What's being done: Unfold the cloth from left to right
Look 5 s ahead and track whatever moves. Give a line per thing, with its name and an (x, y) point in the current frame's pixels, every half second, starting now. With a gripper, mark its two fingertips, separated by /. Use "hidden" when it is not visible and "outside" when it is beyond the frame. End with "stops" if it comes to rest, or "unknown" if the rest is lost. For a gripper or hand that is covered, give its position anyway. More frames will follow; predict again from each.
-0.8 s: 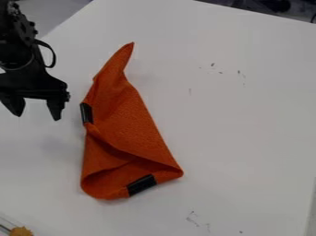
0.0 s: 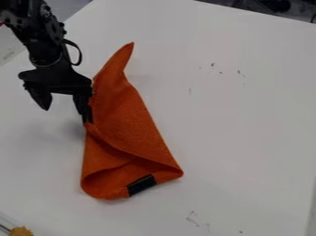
orange cloth: (123, 134) (130, 133) (133, 133) (133, 133) (133, 133) (133, 133) (132, 133) (131, 133) (131, 133) (129, 132) (123, 133)
black robot gripper: (46, 110)/(84, 115) (59, 113)/(94, 118) (60, 105)/(96, 110) (70, 97)/(105, 102) (76, 110)/(110, 114) (71, 115)/(103, 120) (74, 116)/(98, 119) (73, 114)/(97, 117) (71, 116)/(102, 119) (79, 119)/(102, 121) (85, 116)/(96, 118)

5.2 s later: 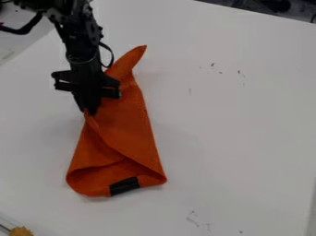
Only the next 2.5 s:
orange cloth: (118, 134) (123, 132) (127, 130) (131, 128) (136, 127) (139, 126)
black robot gripper: (84, 113)/(92, 115) (115, 112)/(123, 114) (146, 112)/(153, 113) (176, 111)/(184, 113) (186, 108)/(198, 109) (190, 104)/(207, 106)

